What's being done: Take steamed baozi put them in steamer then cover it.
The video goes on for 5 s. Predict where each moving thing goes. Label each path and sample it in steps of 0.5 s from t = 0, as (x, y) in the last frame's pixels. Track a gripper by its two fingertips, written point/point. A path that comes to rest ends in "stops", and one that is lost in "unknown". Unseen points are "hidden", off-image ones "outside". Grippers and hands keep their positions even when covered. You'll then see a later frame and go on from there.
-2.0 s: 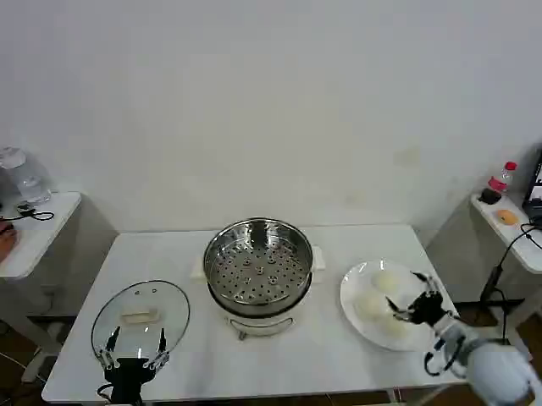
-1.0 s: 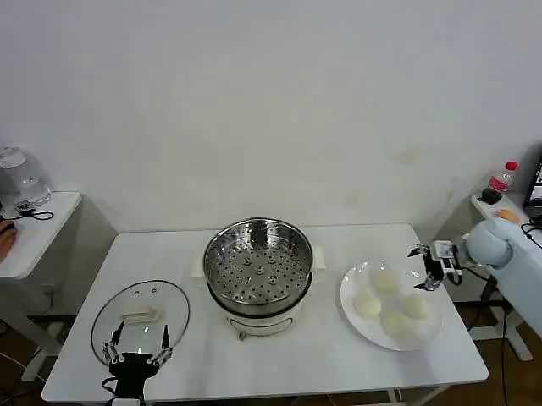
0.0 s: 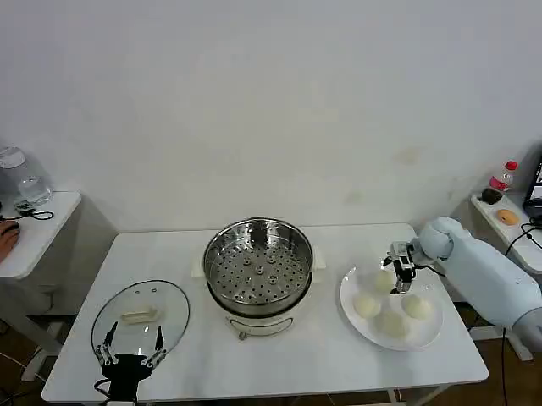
white baozi: (384, 282) (382, 281) (383, 265) (351, 209) (279, 208) (254, 230) (254, 236) (253, 242) stops
robot's left gripper: (123, 319)/(161, 322) (122, 318)/(160, 321) (122, 317)/(160, 320) (117, 314)/(156, 317) (109, 315)/(149, 317) (107, 317)/(147, 319) (108, 317)/(147, 318) (107, 316)/(147, 318) (113, 311)/(153, 314) (134, 299)/(172, 306) (141, 298)/(177, 306)
robot's right gripper: (387, 294)/(381, 271) (384, 294)/(380, 276) (382, 274)/(378, 256) (346, 220)/(340, 200) (280, 223)/(268, 205) (262, 242)/(244, 229) (263, 251)/(244, 242) (265, 252)/(241, 243) (277, 222)/(253, 207) (349, 242)/(333, 218) (380, 295)/(368, 267)

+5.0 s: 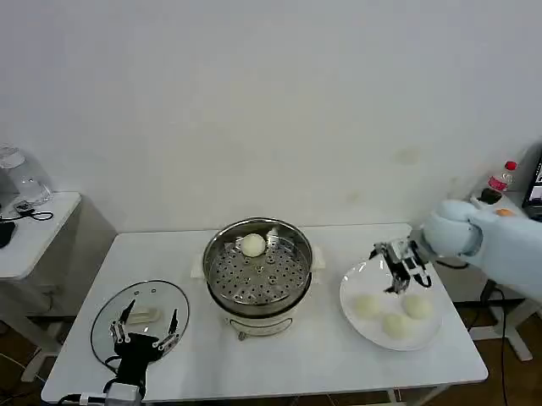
white baozi: (368, 305) (368, 305) (368, 305) (368, 305) (363, 273) (346, 241) (279, 222) (234, 250) (231, 263) (231, 268) (232, 268)
robot's left gripper: (141, 298)/(177, 306) (136, 301)/(173, 309) (135, 303)/(171, 310) (135, 303)/(171, 310) (133, 301)/(170, 309) (130, 298)/(167, 305) (117, 292)/(155, 297) (106, 291)/(146, 296) (104, 290)/(144, 295) (104, 290)/(144, 295) (112, 288)/(151, 293)
robot's right gripper: (380, 295)/(368, 267) (382, 316)/(371, 289) (373, 322)/(363, 296) (367, 320)/(360, 301) (369, 309)/(363, 290) (346, 248)/(341, 227) (269, 235)/(263, 214) (231, 270)/(227, 249) (225, 283)/(223, 262) (227, 282)/(223, 256) (250, 265)/(245, 237)

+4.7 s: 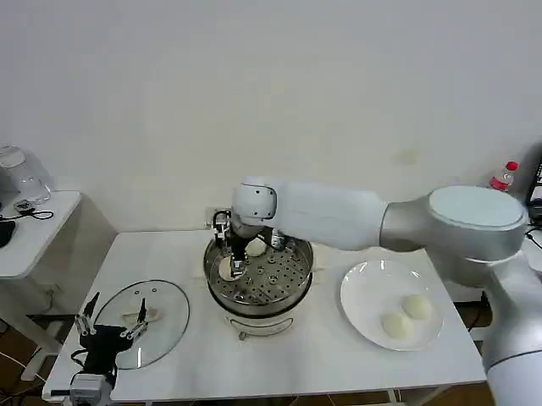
white baozi: (395, 325) (395, 325) (395, 325) (395, 325) (395, 325) (397, 325) (400, 319) (389, 282) (352, 246) (307, 260) (262, 274)
robot's left gripper: (106, 289)/(145, 294) (117, 289)/(156, 295) (126, 298)/(163, 305) (125, 303)/(162, 310) (121, 306)/(158, 312) (119, 306)/(156, 312) (120, 306)/(157, 312) (119, 302)/(157, 308) (110, 299)/(149, 304) (96, 300)/(137, 304) (92, 301)/(134, 305)
robot's right gripper: (227, 277)/(224, 251) (281, 258)/(274, 229) (370, 278)/(359, 250) (415, 325)/(402, 296) (413, 341)/(401, 313) (404, 343)/(394, 317) (401, 340)/(394, 320) (395, 294)/(388, 274) (342, 236)/(333, 216) (282, 256)/(267, 239) (272, 286)/(254, 273)

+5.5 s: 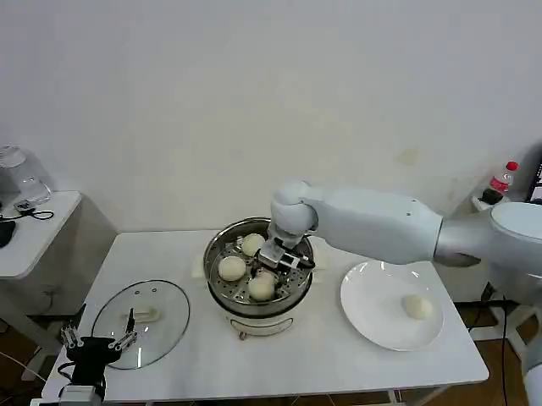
white baozi: (417, 307) (417, 307) (417, 307) (417, 307) (417, 307) (417, 307) (416, 307) (403, 280) (370, 236) (304, 221) (275, 241)
robot's left gripper: (92, 300)/(133, 304) (91, 299)/(133, 303) (97, 289)/(138, 294) (112, 284)/(151, 290) (108, 289)/(148, 295) (106, 291)/(146, 297) (104, 291)/(144, 297) (103, 290)/(143, 296) (103, 283)/(143, 290) (95, 280)/(137, 285) (94, 281)/(136, 286)
robot's right gripper: (275, 297)/(251, 284) (276, 287)/(250, 272) (312, 245)/(295, 221) (398, 273)/(387, 246) (426, 311)/(417, 283) (427, 320)/(419, 294) (419, 320)/(415, 300) (418, 312)/(414, 293) (376, 247)/(373, 226) (292, 232)/(289, 210) (277, 257)/(276, 236)

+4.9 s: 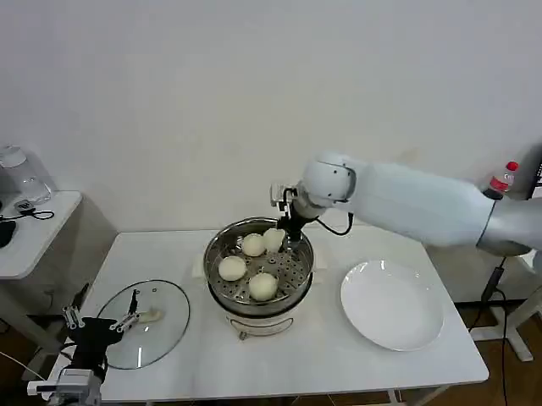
white baozi: (274, 239) (278, 247) (282, 256) stops
robot's left gripper: (94, 281)/(136, 286) (92, 281)/(134, 286) (91, 282)/(133, 286) (92, 281)/(133, 286) (93, 285)/(134, 289) (90, 295)/(129, 301) (107, 296)/(130, 313) (130, 303)/(139, 323) (135, 298)/(141, 318) (137, 287)/(142, 307) (144, 294)/(144, 294)
robot's right gripper: (276, 253)/(274, 232) (280, 268)/(279, 248) (284, 274)/(282, 249) (281, 264)/(280, 237) (270, 239)/(279, 210) (317, 217)/(343, 199) (394, 261)/(427, 254) (418, 287)/(454, 283) (419, 300)/(456, 297) (415, 309)/(452, 306) (413, 313)/(449, 309)

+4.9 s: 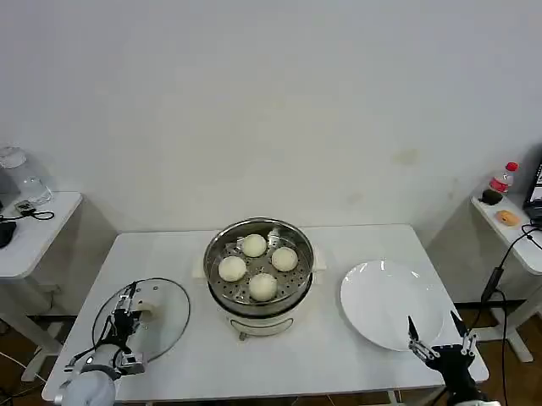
glass lid with cream handle: (141, 321) (136, 315) (122, 297) (131, 265) (185, 253) (227, 252) (250, 253) (255, 257) (259, 261) stops
robot's left gripper: (143, 294)/(143, 294) (144, 293)/(144, 293) (122, 277)/(122, 277) (128, 233)/(128, 233) (190, 228)/(190, 228) (233, 223)/(233, 223) (258, 227)/(258, 227) (267, 233)/(267, 233) (268, 235)/(268, 235) (267, 228)/(270, 249) (246, 228)/(253, 250)
robot's right gripper: (413, 312)/(449, 308) (412, 313)/(448, 309) (405, 313)/(440, 308) (390, 312)/(424, 306) (377, 316)/(409, 308) (368, 318)/(399, 309) (365, 322)/(396, 313) (363, 323)/(393, 314) (360, 324)/(391, 315) (358, 325)/(388, 315) (356, 328)/(386, 318)

